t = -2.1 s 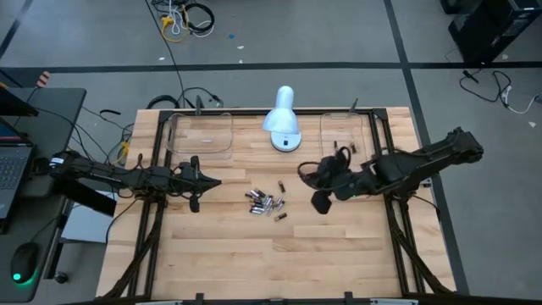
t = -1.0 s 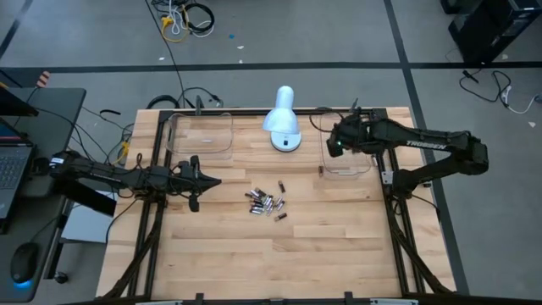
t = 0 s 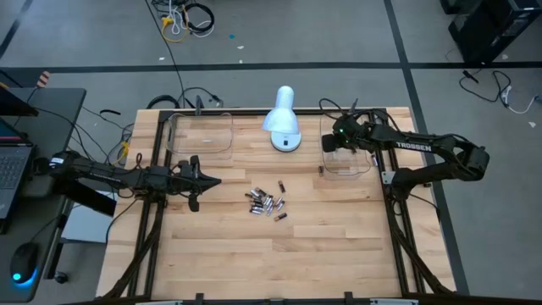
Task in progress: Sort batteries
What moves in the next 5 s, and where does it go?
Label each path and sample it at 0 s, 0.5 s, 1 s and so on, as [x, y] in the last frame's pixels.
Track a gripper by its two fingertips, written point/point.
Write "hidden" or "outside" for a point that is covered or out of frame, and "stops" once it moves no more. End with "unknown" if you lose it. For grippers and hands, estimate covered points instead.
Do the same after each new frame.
robot's right gripper: [335, 139]/[337, 139] [334, 139]/[337, 139] [316, 151]/[318, 149] [309, 186]/[309, 186] [291, 189]/[291, 189] [286, 186]/[286, 186] [279, 188]/[281, 182] stops

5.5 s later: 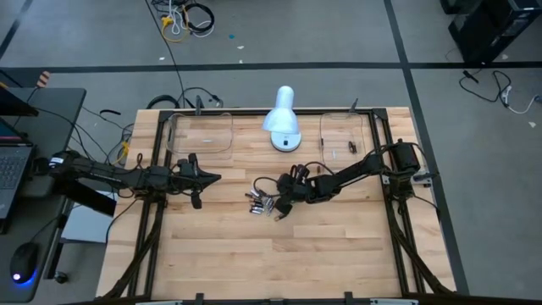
robot's right gripper: [280, 185]/[281, 184] [277, 182]/[278, 181] [283, 178]/[284, 177] [317, 163]/[318, 162] [341, 147]/[343, 146] [337, 143]/[340, 142] [339, 147]/[342, 146] [341, 150]/[344, 149] [341, 153]/[345, 152] [341, 152]/[345, 152] [325, 145]/[328, 144]

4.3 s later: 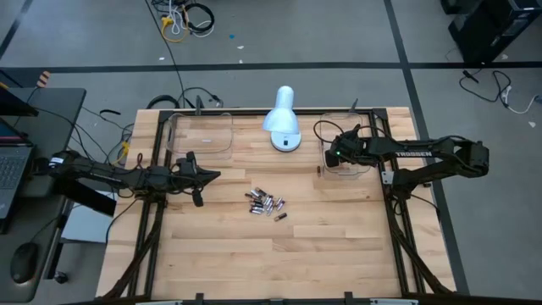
robot's right gripper: [341, 153]/[345, 152] [335, 147]/[339, 146] [307, 160]/[310, 158] [302, 188]/[303, 184] [300, 184]/[300, 184] [296, 179]/[296, 179] [299, 171]/[299, 171] [307, 174]/[307, 174] [311, 172]/[311, 172] [313, 171]/[313, 171] [317, 167]/[317, 167]

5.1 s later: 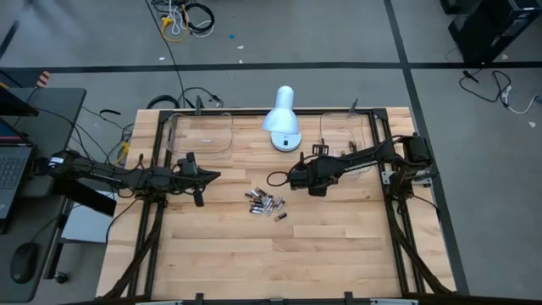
black and copper battery: [343, 157] hidden hidden [349, 156] [348, 157] hidden [357, 155] hidden [359, 153] stops
robot's right gripper: [317, 166]/[317, 166] [315, 165]/[315, 165] [321, 166]/[321, 166] [310, 173]/[310, 173] [324, 169]/[324, 169] [315, 171]/[315, 171] [306, 181]/[306, 179] [300, 191]/[303, 184] [300, 193]/[303, 186] [299, 193]/[299, 186] [299, 191]/[298, 185]

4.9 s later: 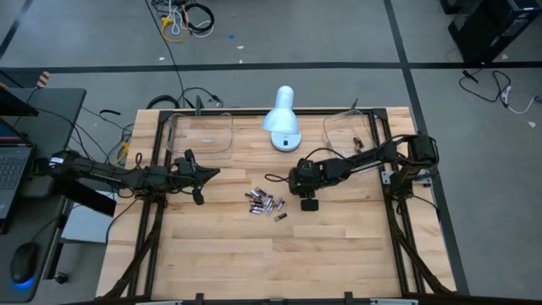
robot's right gripper: [299, 191]/[298, 185] [299, 187]/[299, 186] [296, 185]/[296, 185] [329, 151]/[329, 151] [344, 141]/[345, 140] [341, 145]/[344, 143] [343, 172]/[344, 170] [361, 182]/[361, 182] [345, 174]/[345, 174] [327, 159]/[327, 159] [369, 152]/[369, 152]

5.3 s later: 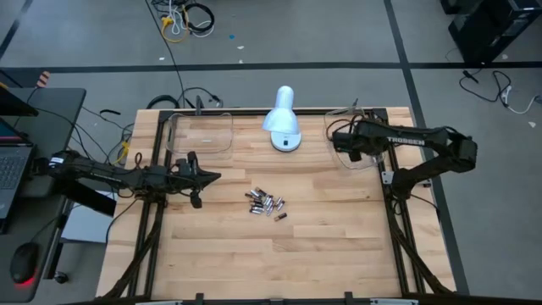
clear plastic container: [353, 139] [354, 140] [351, 140] [346, 143] [346, 144] [343, 144] [332, 141] [327, 138] stops
black and copper battery: hidden hidden hidden [344, 160] [332, 166] [325, 168] [315, 161] [308, 159] stops
black and copper battery: hidden hidden hidden hidden [328, 143] [327, 142] [323, 139] [314, 136] [308, 135] stops
black and copper battery: hidden hidden hidden hidden [354, 147] hidden hidden [337, 141] stops
robot's right gripper: [380, 147]/[380, 147] [366, 150]/[366, 150] [343, 160]/[343, 160] [328, 154]/[328, 154] [374, 139]/[374, 139] [371, 159]/[371, 159] [355, 145]/[355, 145] [349, 124]/[349, 124] [377, 153]/[377, 153] [375, 160]/[375, 160] [364, 149]/[367, 149]

